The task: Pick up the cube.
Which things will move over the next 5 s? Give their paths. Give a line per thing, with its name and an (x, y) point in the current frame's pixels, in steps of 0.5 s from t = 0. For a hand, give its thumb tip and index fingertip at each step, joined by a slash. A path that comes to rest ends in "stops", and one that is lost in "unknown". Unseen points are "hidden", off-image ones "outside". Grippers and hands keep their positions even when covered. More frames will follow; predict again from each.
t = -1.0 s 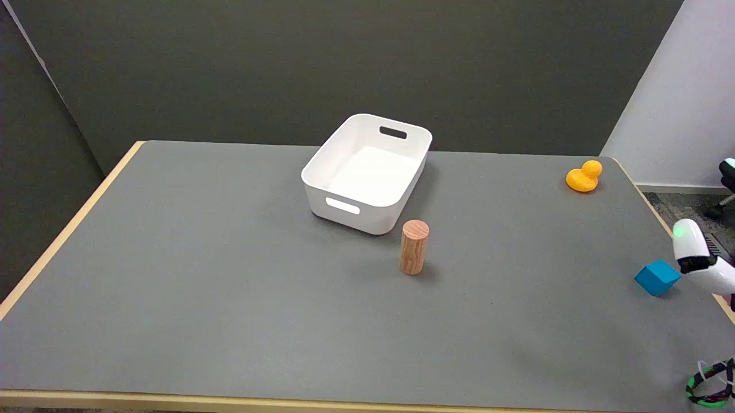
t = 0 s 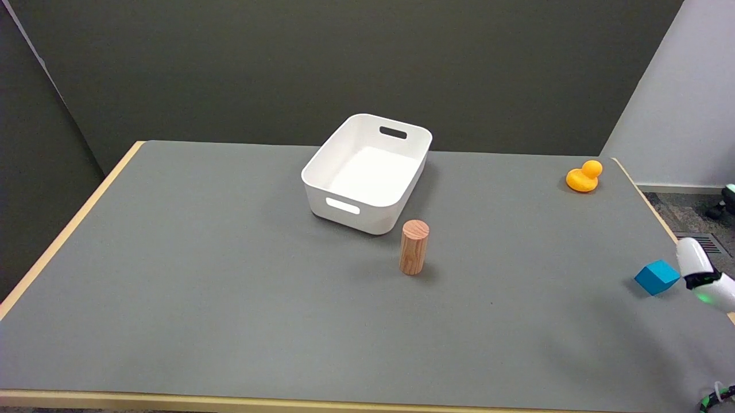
white and black robot hand: (687, 242)/(728, 189) (689, 280)/(729, 234) (669, 302)/(703, 256) (656, 306)/(683, 262) (668, 301)/(698, 262) (660, 296)/(689, 260) (655, 293)/(682, 257) (652, 292)/(677, 255) (650, 290)/(673, 252) (644, 283)/(670, 249) (637, 281)/(670, 257)

